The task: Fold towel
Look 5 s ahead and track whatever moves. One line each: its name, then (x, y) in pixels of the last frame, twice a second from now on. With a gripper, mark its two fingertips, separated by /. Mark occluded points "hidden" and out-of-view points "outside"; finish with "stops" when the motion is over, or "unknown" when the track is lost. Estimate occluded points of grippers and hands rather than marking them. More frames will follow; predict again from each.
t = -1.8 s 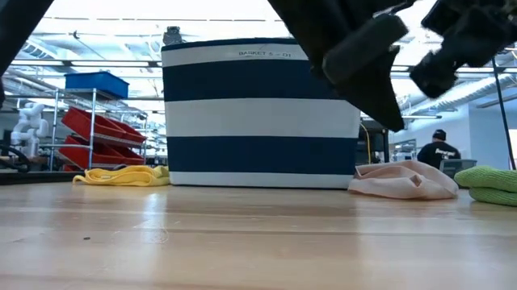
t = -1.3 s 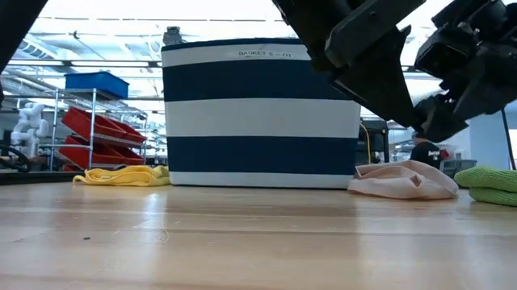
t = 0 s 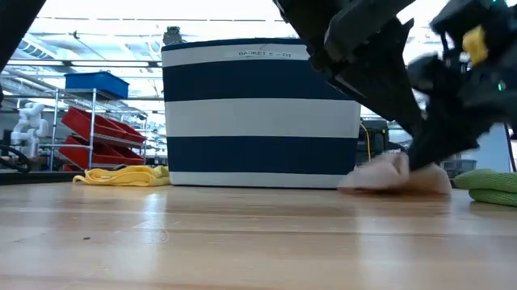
pale pink towel: (397, 176) (422, 134) (446, 103) (468, 101) (469, 105) (492, 128) (483, 125) (426, 152) (396, 191) stops
robot's left gripper: (396, 105)/(414, 107) (374, 108)/(388, 117) (330, 112)/(340, 127) (327, 79)/(335, 91) outside outside outside (259, 15)/(261, 14) (265, 51)/(265, 52) (265, 104)/(262, 114) (241, 151)/(230, 170)
robot's right gripper: (403, 171)/(403, 171) (419, 54)/(419, 54) outside outside outside outside outside (352, 88)/(334, 85) (359, 86)/(344, 81) (393, 52)/(360, 60) (383, 99)/(344, 103)

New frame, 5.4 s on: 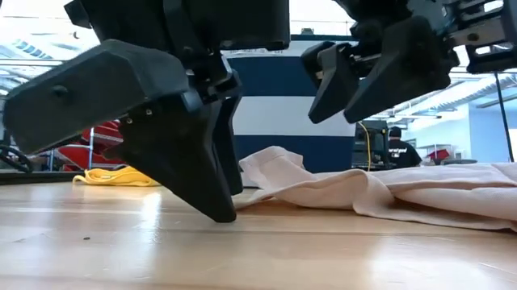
pale pink towel: (396, 193) (396, 193) (396, 193) (396, 193) (392, 191) (385, 182) (378, 168) (386, 188) (386, 191) stops
robot's left gripper: (243, 184)/(235, 208) (249, 185)/(246, 204) (251, 189)/(250, 203) (246, 198)/(246, 199) (236, 196)/(236, 196) (224, 194)/(224, 194) (227, 189)/(227, 189) (228, 188)/(228, 188) (231, 186)/(231, 187) (224, 186)/(224, 186) (221, 185)/(221, 185)
robot's right gripper: (347, 117)/(316, 119) (294, 112)/(276, 113) (269, 158)/(255, 153) (264, 153)/(251, 149) (274, 166)/(273, 166) (305, 102)/(305, 102) (333, 31)/(333, 31) (289, 138)/(289, 138) (264, 145)/(262, 145) (300, 147)/(283, 147) (355, 140)/(331, 146)

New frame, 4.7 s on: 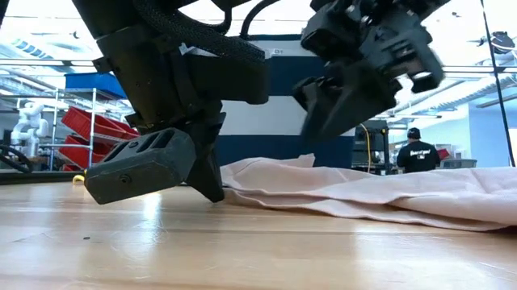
robot's left gripper: (220, 186)/(220, 186) (221, 185)/(221, 185) (222, 185)/(222, 185) (222, 185)/(222, 185) (216, 185)/(216, 185) (213, 185)/(213, 185) (213, 185)/(213, 185) (212, 186)/(212, 186) (212, 187)/(212, 187) (223, 183)/(223, 183) (204, 150)/(201, 157)
robot's right gripper: (321, 138)/(302, 141) (352, 184)/(330, 182) (321, 185)/(306, 180) (308, 208)/(298, 202) (313, 202)/(308, 200) (321, 201)/(318, 199) (316, 198)/(310, 195) (313, 194)/(305, 191) (309, 172)/(295, 169) (282, 158)/(272, 155) (279, 148)/(266, 146)

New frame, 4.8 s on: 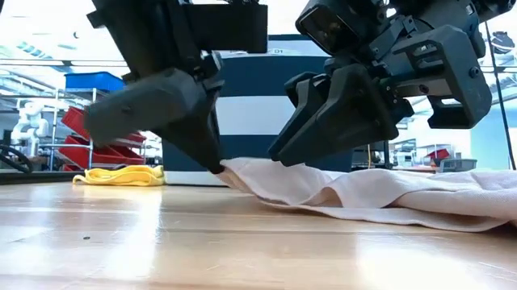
robot's left gripper: (223, 155)/(222, 160) (196, 113)/(194, 119) outside outside outside outside stops
robot's right gripper: (282, 159)/(272, 156) (270, 151)/(257, 148) (241, 165)/(234, 161) (235, 184)/(228, 178) (210, 214)/(206, 206) (228, 207)/(224, 201) (226, 180)/(226, 179) (231, 149)/(231, 149) (220, 171)/(220, 171) (206, 168)/(206, 166) (217, 174)/(215, 167)

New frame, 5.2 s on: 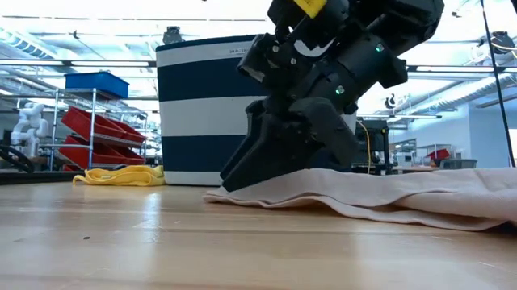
pale pink towel: (373, 197) (373, 197) (393, 170) (418, 137) (443, 103) (439, 110) (424, 113) (416, 114) (410, 118) stops
robot's left gripper: outside (214, 11)/(215, 10) (213, 13)/(214, 13) (213, 14)/(214, 13) (220, 15)/(222, 16) outside outside outside outside (259, 18)/(260, 17) (257, 17)/(259, 14)
robot's right gripper: (228, 185)/(224, 178) (223, 185)/(220, 179) (224, 204)/(223, 199) (231, 199)/(231, 199) outside outside outside outside outside outside outside

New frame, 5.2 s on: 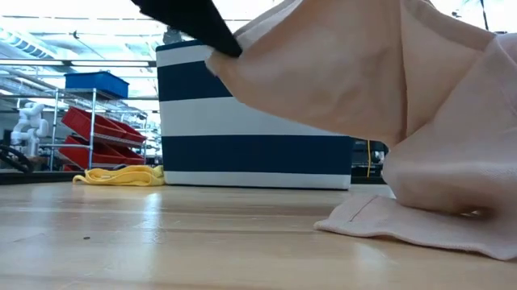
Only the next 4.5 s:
pale pink towel: (412, 118) (413, 118) (420, 109) (428, 101) (398, 46) (376, 48) (366, 62) (331, 77) (277, 90) (290, 133)
robot's left gripper: (240, 40)/(242, 42) (234, 57)/(233, 60) (244, 62)/(244, 63) outside outside outside outside outside outside outside

